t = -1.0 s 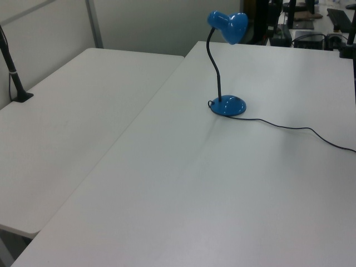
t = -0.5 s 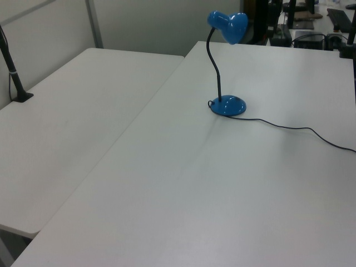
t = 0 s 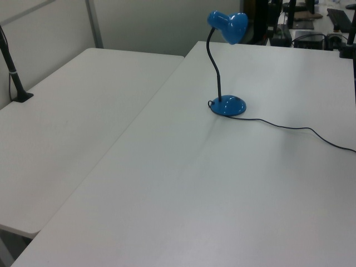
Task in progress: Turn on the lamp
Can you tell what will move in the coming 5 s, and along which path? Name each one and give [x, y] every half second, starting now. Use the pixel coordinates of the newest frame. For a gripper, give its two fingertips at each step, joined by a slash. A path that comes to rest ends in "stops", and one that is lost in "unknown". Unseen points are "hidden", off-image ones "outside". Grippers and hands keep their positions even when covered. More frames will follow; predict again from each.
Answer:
gripper: [274, 29]/[270, 37] [280, 33]/[286, 42] [277, 53]/[281, 60] [257, 79]/[257, 79] [240, 95]/[240, 95] [237, 98]/[236, 98] [236, 98]/[236, 98] [236, 99]/[235, 99] [262, 98]/[262, 98] [285, 55]/[284, 62] [276, 29]/[270, 38]

